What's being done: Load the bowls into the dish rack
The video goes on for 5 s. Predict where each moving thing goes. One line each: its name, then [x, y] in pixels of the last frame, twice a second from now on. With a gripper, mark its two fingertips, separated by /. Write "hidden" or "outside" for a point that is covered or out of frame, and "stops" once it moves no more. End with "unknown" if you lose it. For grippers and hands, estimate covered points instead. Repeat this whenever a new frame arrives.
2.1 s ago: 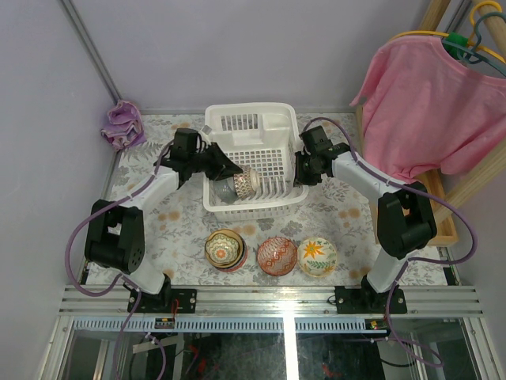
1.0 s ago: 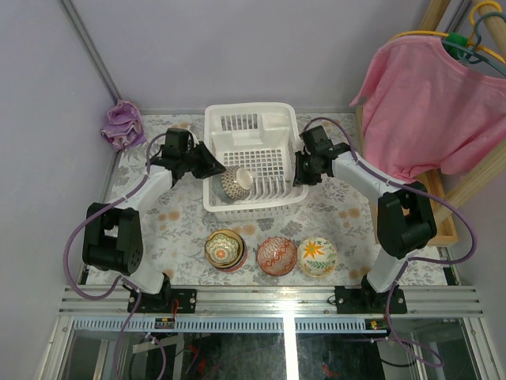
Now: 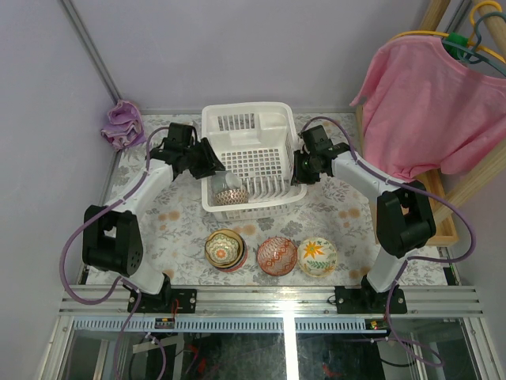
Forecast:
robot's left gripper: [214, 173]/[223, 168] [208, 178]/[222, 173] [222, 179]/[239, 180] [235, 184]/[250, 187] [234, 191]/[249, 194] [243, 194]/[245, 195] [246, 186]/[248, 186] [245, 179]/[246, 179] [238, 179]/[250, 179] [237, 187]/[249, 188] [240, 190]/[251, 191]
robot's right gripper: [293, 184]/[297, 184] [293, 184]/[296, 184] [293, 184]/[296, 184] [293, 182]/[296, 182] [293, 180]/[296, 181] [292, 180]/[295, 180] [295, 180]/[298, 180] [293, 179]/[296, 179] [292, 179]/[296, 179] [293, 176]/[297, 176] [295, 173]/[299, 173]

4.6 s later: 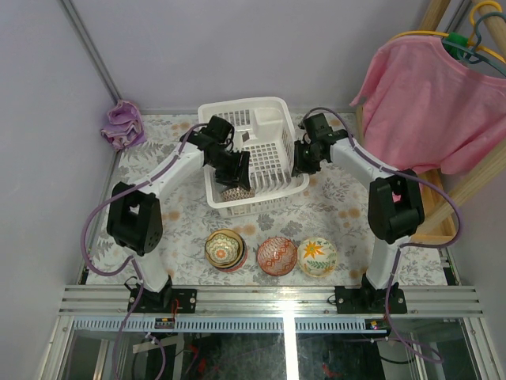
blue zigzag bowl with red interior: [277, 256] [277, 256] [277, 256] [277, 256] [277, 256] [277, 256] [277, 256] [275, 253] [279, 242] [276, 154] [272, 137]
robot's left gripper: [238, 188]/[250, 189] [237, 189]/[251, 191] [238, 171]/[255, 172] [242, 184]/[260, 186] [275, 250]/[293, 259] [293, 257]/[313, 267] [289, 258]/[303, 265] [291, 260]/[293, 261] [296, 251]/[298, 252] [289, 144]/[291, 144] [277, 123]/[278, 122]
robot's right gripper: [293, 175]/[297, 175] [295, 172]/[299, 173] [292, 171]/[308, 172] [296, 160]/[321, 163] [311, 164]/[334, 168] [323, 179]/[347, 182] [327, 182]/[351, 186] [328, 182]/[352, 186] [328, 184]/[351, 188] [320, 176]/[343, 180] [309, 168]/[332, 172]

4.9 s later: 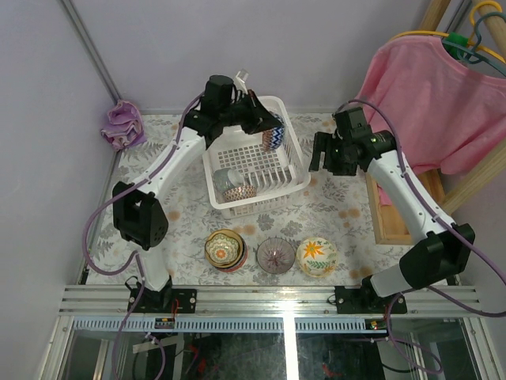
blue zigzag bowl with red interior: [273, 133] [263, 166] [265, 168] [266, 169] [266, 169] [265, 169] [261, 169] [259, 169] [259, 169] stops
robot's left gripper: [280, 123]/[281, 122] [269, 154]/[270, 153] [272, 149]/[273, 148] [271, 158]/[271, 157] [267, 158]/[268, 157] [266, 160]/[266, 159] [261, 160]/[262, 159] [260, 160]/[260, 159] [257, 160]/[258, 160] [255, 161]/[256, 160] [252, 165]/[253, 163]
robot's right gripper: [311, 169]/[334, 173] [304, 176]/[326, 180] [302, 177]/[324, 181] [301, 178]/[323, 182] [301, 180]/[323, 184] [300, 180]/[322, 184] [300, 180]/[322, 184] [291, 167]/[313, 171] [295, 172]/[299, 172] stops

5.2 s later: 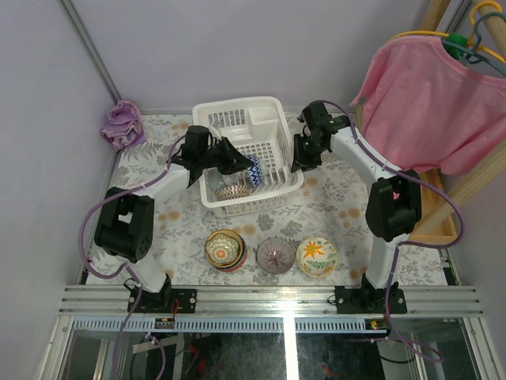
blue zigzag bowl with red interior: [253, 170] [251, 165] [249, 166] [242, 165] [234, 163] [229, 162] [229, 162] hidden [229, 162] stops
robot's left gripper: [250, 165]/[251, 164] [248, 161]/[249, 159] [245, 165]/[246, 164] [238, 183]/[239, 183] [232, 176]/[237, 173] [226, 158]/[234, 153] [233, 147]/[245, 143] [271, 199]/[288, 200] [300, 229]/[315, 234] [316, 249]/[330, 257] [314, 263]/[328, 273]
robot's right gripper: [294, 171]/[298, 172] [294, 171]/[298, 172] [294, 171]/[298, 172] [292, 172]/[296, 173] [292, 173]/[296, 173] [290, 173]/[302, 175] [291, 166]/[313, 169] [314, 156]/[337, 163] [338, 152]/[361, 163] [348, 154]/[372, 166] [352, 155]/[376, 167]

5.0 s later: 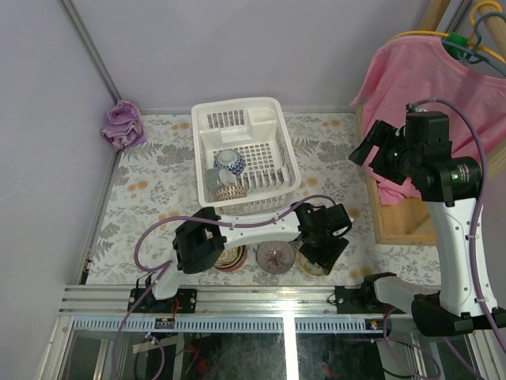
cream bowl with orange flower: [317, 256] [316, 256] [315, 240] [314, 223] [304, 200] [287, 174] [269, 163] [256, 163] [256, 168] [256, 173] [255, 172]
robot's left gripper: [314, 263]/[328, 273] [311, 270]/[324, 280] [316, 264]/[320, 269] [326, 245]/[327, 247] [318, 198]/[320, 198] [290, 146]/[291, 146] [275, 153]/[276, 152] [256, 155]/[257, 154] [259, 158]/[260, 157] [255, 164]/[256, 163] [253, 165]/[254, 165]
robot's right gripper: [352, 156]/[376, 168] [353, 158]/[377, 170] [351, 157]/[375, 169] [349, 148]/[372, 160] [358, 139]/[382, 152] [342, 145]/[365, 157] [329, 149]/[349, 161] [325, 150]/[346, 162] [322, 153]/[342, 164] [321, 154]/[341, 165] [319, 157]/[339, 168]

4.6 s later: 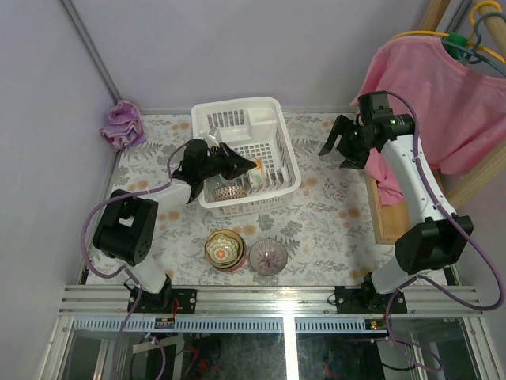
cream bowl with orange flower: [256, 173] [255, 172] [254, 172] [253, 171] [252, 170] [244, 169] [237, 168] stops
robot's left gripper: [255, 164]/[255, 163] [253, 165]/[254, 165] [252, 164]/[253, 163] [252, 163]/[253, 162] [251, 164]/[252, 163] [251, 165]/[251, 165] [245, 174]/[248, 172] [243, 177]/[248, 174] [242, 173]/[249, 167] [237, 153]/[246, 146] [231, 169]/[242, 160]
robot's right gripper: [320, 154]/[340, 165] [319, 157]/[339, 168] [301, 152]/[324, 161] [293, 167]/[316, 169] [290, 185]/[312, 184] [294, 167]/[320, 168] [290, 156]/[316, 158] [287, 158]/[312, 159] [282, 149]/[308, 151] [274, 143]/[299, 144] [280, 145]/[302, 149]

